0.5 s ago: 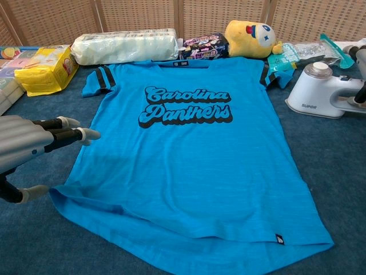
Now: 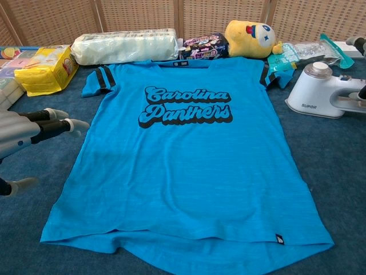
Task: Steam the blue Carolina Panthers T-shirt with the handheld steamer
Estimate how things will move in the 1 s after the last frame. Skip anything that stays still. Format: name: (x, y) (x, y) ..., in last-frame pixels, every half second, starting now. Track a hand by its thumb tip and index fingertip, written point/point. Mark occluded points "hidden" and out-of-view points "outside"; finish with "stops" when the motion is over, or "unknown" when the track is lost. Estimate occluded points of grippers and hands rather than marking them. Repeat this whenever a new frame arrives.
left robot hand: (38, 181)/(89, 126) (6, 161)/(51, 108) outside
right robot hand: (349, 95)/(347, 42) (363, 93)/(358, 44) outside

